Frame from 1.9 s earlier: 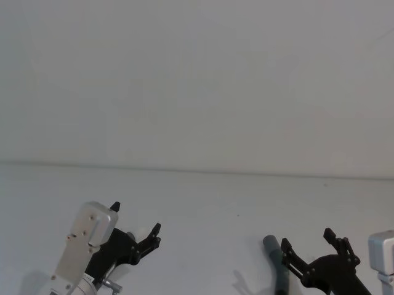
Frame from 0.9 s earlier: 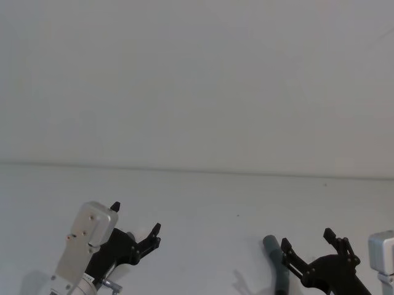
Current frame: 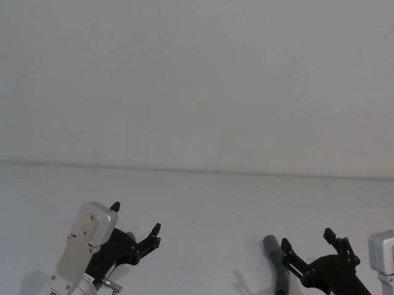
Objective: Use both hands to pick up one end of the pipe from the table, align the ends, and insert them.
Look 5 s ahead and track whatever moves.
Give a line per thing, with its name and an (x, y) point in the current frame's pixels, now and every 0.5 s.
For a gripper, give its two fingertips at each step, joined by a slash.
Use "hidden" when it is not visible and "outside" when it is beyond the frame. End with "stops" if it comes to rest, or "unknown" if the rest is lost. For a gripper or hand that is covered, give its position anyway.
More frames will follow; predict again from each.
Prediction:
robot's left gripper: (121, 204)/(159, 226) (121, 204)/(159, 226) (121, 204)/(159, 226) (119, 205)/(158, 226) (103, 209)/(142, 225) (98, 213)/(135, 232) (105, 219)/(137, 241) (100, 225)/(131, 245) (99, 230)/(130, 250) (101, 236)/(131, 256) (104, 230)/(132, 250)

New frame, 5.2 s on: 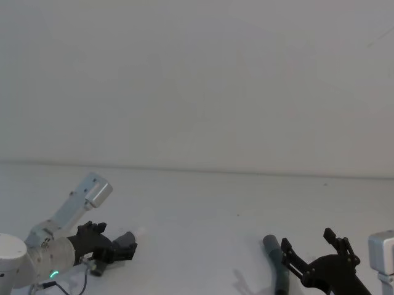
robot's left gripper: (107, 226)/(135, 247) (109, 227)/(138, 246) (109, 229)/(137, 248) (109, 229)/(137, 248) (111, 232)/(139, 250) (116, 236)/(135, 248) (121, 240)/(130, 246) stops
robot's right gripper: (282, 241)/(324, 230) (282, 241)/(324, 230) (282, 241)/(324, 230) (282, 241)/(324, 230) (282, 241)/(324, 230) (282, 241)/(324, 230) (282, 241)/(324, 230) (281, 239)/(322, 228) (269, 233)/(311, 223) (264, 241)/(304, 232) (268, 248)/(308, 239)

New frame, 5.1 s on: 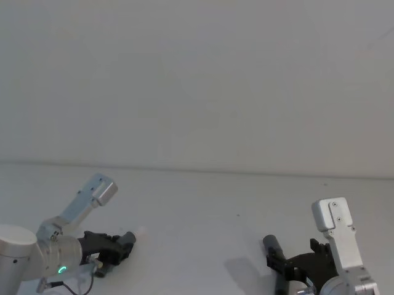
gray hose with open socket: (278, 265) (278, 265) (278, 265) (279, 265) (280, 265) (282, 265) (284, 265) (282, 264) (279, 253) (274, 253) (265, 268)
robot's left gripper: (121, 240)/(130, 246) (121, 240)/(130, 246) (121, 240)/(130, 246) (121, 240)/(130, 246) (121, 240)/(130, 246) (121, 240)/(130, 246) (121, 240)/(130, 246) (121, 240)/(130, 246) (121, 240)/(130, 246) (122, 240)/(131, 246) (128, 236)/(136, 244)
robot's right gripper: (269, 249)/(309, 240) (269, 260)/(308, 252) (265, 266)/(304, 260) (262, 267)/(301, 261) (268, 268)/(296, 264) (278, 268)/(290, 267) (279, 268)/(289, 267) (277, 267)/(287, 265) (273, 253)/(283, 251) (267, 254)/(276, 249) (256, 272)/(264, 265)

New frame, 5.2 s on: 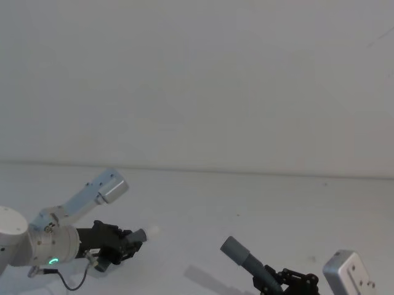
gray hose with white connector: (125, 246) (131, 246) (139, 249) (147, 254) (152, 258) (157, 261) (159, 262) (158, 262) (158, 262) stops
gray hose with open socket: (261, 273) (256, 284) (254, 291) (251, 293) (250, 293) (250, 292) (250, 292) (249, 290) (248, 287) stops
robot's left gripper: (132, 235)/(139, 244) (141, 235)/(147, 246) (153, 238)/(158, 251) (161, 245)/(165, 259) (170, 251)/(173, 266) (175, 254)/(177, 270) (175, 255)/(176, 270) (175, 256)/(176, 271) (173, 258)/(174, 273) (173, 254)/(175, 269) (174, 252)/(175, 266)
robot's right gripper: (254, 278)/(262, 271) (251, 293)/(258, 284) outside/(257, 294) outside outside outside/(255, 294) outside/(254, 294) outside/(254, 291) outside/(254, 286) outside/(252, 288) outside/(251, 289)

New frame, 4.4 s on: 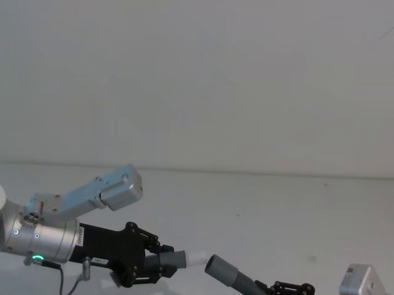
gray hose with white connector: (157, 262) (155, 262) (154, 261) (153, 260) (153, 258) (155, 257) (154, 257) (151, 257) (148, 256) (148, 253) (149, 251)
gray hose with open socket: (247, 285) (246, 286) (245, 286) (244, 287) (243, 287) (243, 286) (243, 284) (242, 283) (240, 282) stops
robot's left gripper: (173, 255)/(175, 270) (174, 252)/(175, 266) (171, 255)/(172, 270) (170, 254)/(170, 269) (170, 251)/(170, 266) (173, 251)/(172, 266) (172, 251)/(172, 267) (168, 251)/(168, 266) (166, 250)/(165, 266) (165, 248)/(165, 263) (166, 245)/(166, 261)
robot's right gripper: outside/(252, 288) outside/(251, 289) outside/(250, 289) outside/(250, 290) outside/(249, 291) outside/(248, 289) outside/(248, 287) outside/(247, 285) outside/(245, 285) stops

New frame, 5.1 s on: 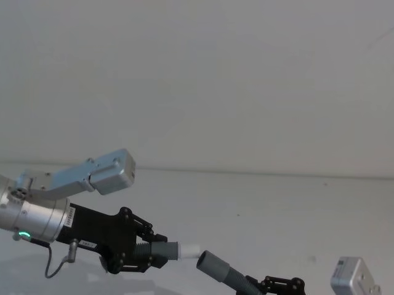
gray hose with white connector: (149, 251) (149, 251) (152, 253) (154, 256) (155, 259) (155, 263) (155, 269) (152, 276) (149, 283) (147, 286) (147, 286)
gray hose with open socket: (238, 280) (239, 280) (241, 278) (240, 279) (236, 289) (235, 292) (235, 294) (237, 294) stops
robot's left gripper: (166, 245)/(166, 261) (166, 246)/(166, 261) (170, 248)/(169, 264) (171, 251)/(170, 266) (172, 254)/(171, 270) (174, 260)/(171, 276) (176, 265)/(173, 281) (172, 276)/(169, 294) (168, 280)/outside stops
robot's right gripper: (237, 293)/(243, 283) (237, 292)/(243, 282) (239, 289)/(245, 279) (239, 290)/(245, 279) outside/(240, 293) outside outside outside outside stops

